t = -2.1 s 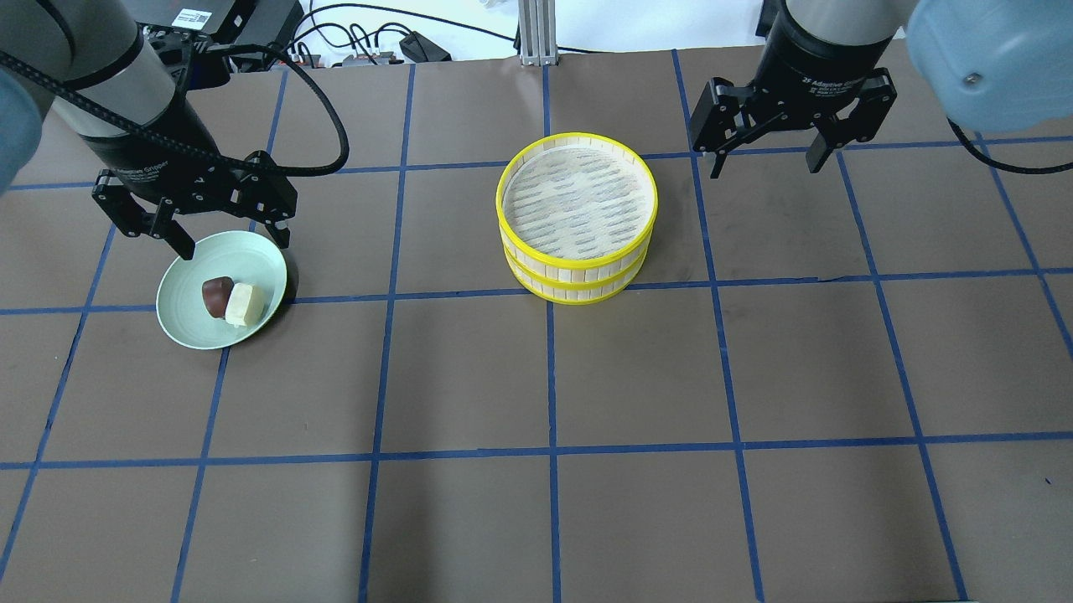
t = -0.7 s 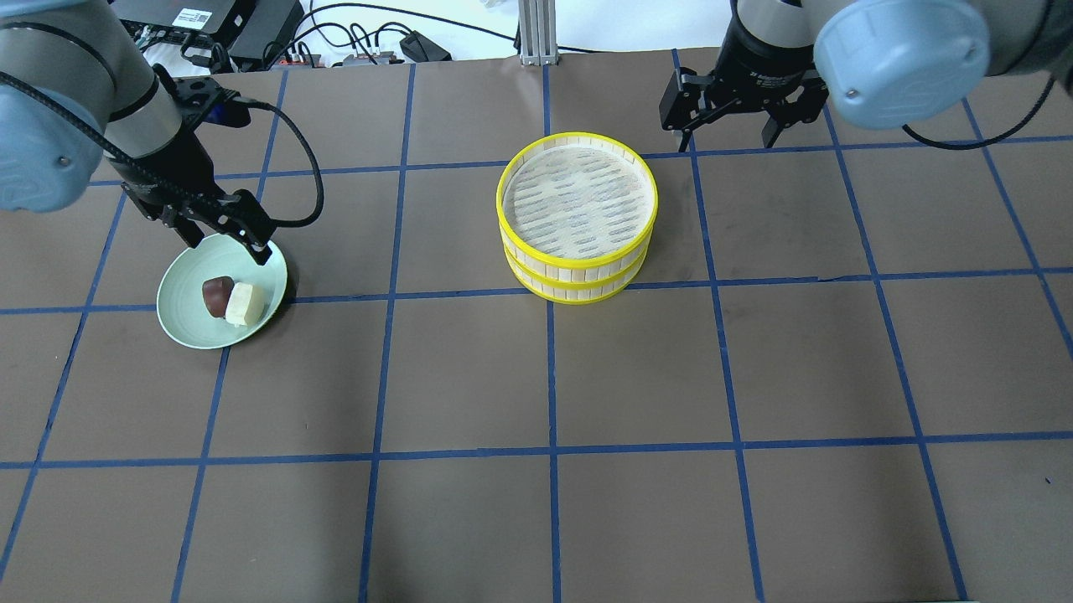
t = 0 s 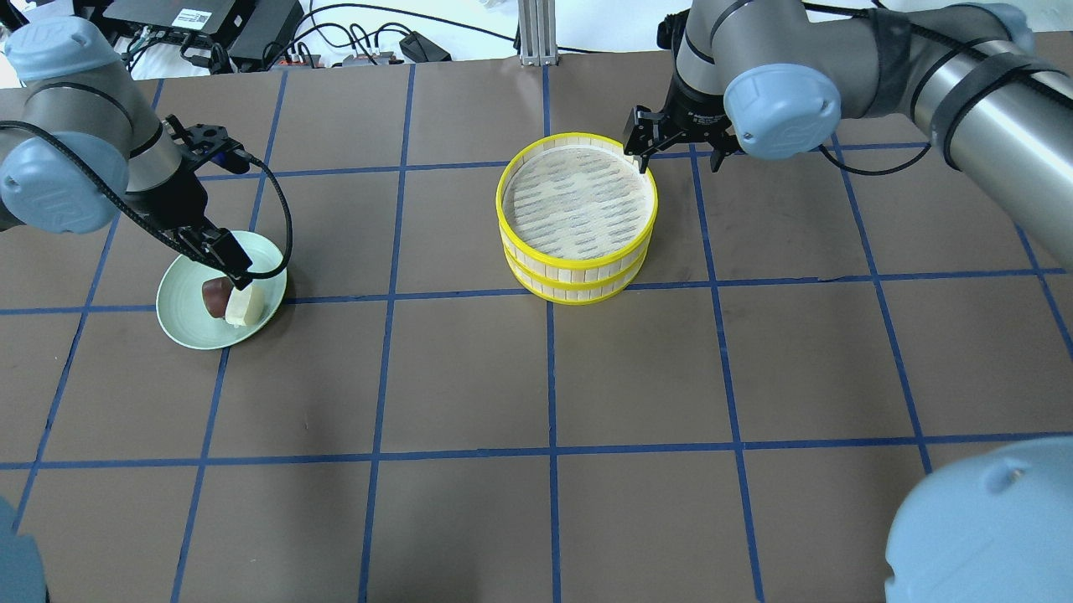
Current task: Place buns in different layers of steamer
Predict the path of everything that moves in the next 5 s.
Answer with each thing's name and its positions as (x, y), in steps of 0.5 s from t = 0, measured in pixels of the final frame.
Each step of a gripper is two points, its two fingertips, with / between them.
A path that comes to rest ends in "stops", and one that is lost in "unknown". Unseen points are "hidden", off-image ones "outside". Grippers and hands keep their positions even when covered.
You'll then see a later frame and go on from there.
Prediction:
yellow-rimmed steamer layer: (577, 208) (577, 208) (577, 208) (576, 206) (577, 196) (615, 178) (721, 165) (787, 168) (788, 171) (789, 173) (776, 172)
white bun: (245, 303) (245, 303) (245, 303) (245, 303) (242, 301) (239, 288) (268, 255) (352, 227) (435, 217) (518, 207) (548, 206)
robot's left gripper: (211, 264)/(250, 290) (222, 272)/(250, 297) (228, 275)/(252, 297) (233, 277)/(254, 296) (242, 286)/(250, 294) (234, 274)/(236, 276) (259, 240)/(261, 241) (353, 195)/(356, 196) (461, 163)/(464, 164) (531, 178)/(534, 178) (554, 198)/(558, 198)
robot's right gripper: (637, 177)/(700, 178) (626, 192)/(684, 195) (633, 198)/(673, 201) (646, 201)/(656, 202) (649, 195)/(655, 196) (677, 171)/(683, 171) (809, 149)/(816, 149) (875, 146)/(881, 145) (872, 151)/(879, 151) stops

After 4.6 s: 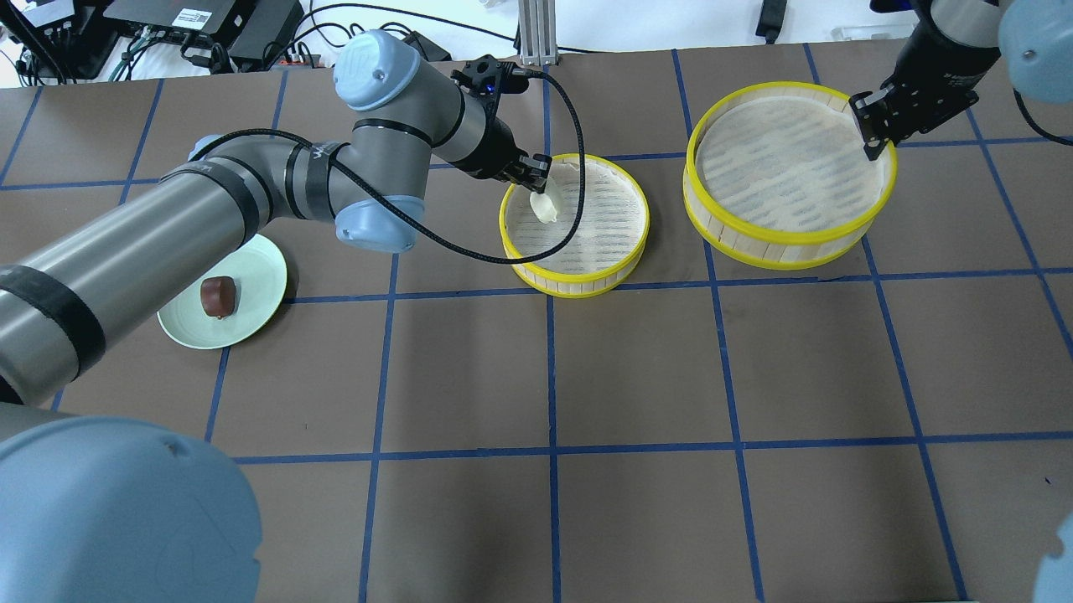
yellow-rimmed steamer layer: (790, 174) (771, 172) (752, 169) (701, 167) (603, 169) (572, 181) (574, 193) stops
brown bun: (218, 296) (218, 296) (218, 296) (218, 296) (218, 296) (218, 296) (218, 296) (218, 296) (218, 296) (217, 289) (224, 259)
robot's left gripper: (540, 186)/(543, 186) (552, 199)/(567, 199) (484, 171)/(543, 172) (326, 163)/(391, 167) (193, 188)/(259, 189) (158, 272)/(218, 264) (182, 307)/(237, 292) (189, 308)/(243, 294) (201, 308)/(242, 298) (215, 295)/(229, 291) (218, 260)/(225, 258)
robot's right gripper: (870, 155)/(877, 154) (870, 155)/(877, 155) (866, 155)/(873, 154) (779, 156)/(786, 156) (676, 172)/(682, 173) (646, 187)/(651, 188) (648, 199)/(654, 200) stops

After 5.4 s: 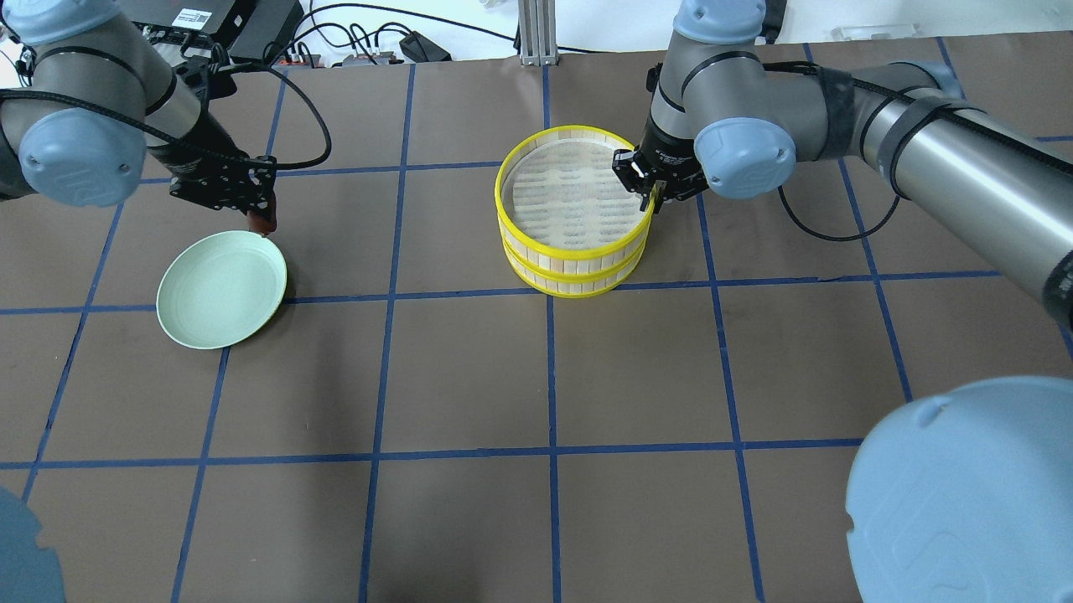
brown bun: (261, 216) (291, 204) (412, 168) (509, 173) (560, 190) (569, 192) stops
robot's left gripper: (257, 220)/(265, 219) (312, 195)/(320, 193) (406, 164)/(414, 162) (513, 170)/(521, 167) (562, 191)/(569, 189) (549, 189)/(588, 178) (535, 173)/(596, 153) (433, 169)/(500, 159) (289, 193)/(367, 188) (206, 210)/(291, 202) (206, 211)/(291, 203)
robot's right gripper: (647, 206)/(654, 208) (630, 199)/(677, 207) (668, 169)/(739, 177) (724, 150)/(808, 156) stops

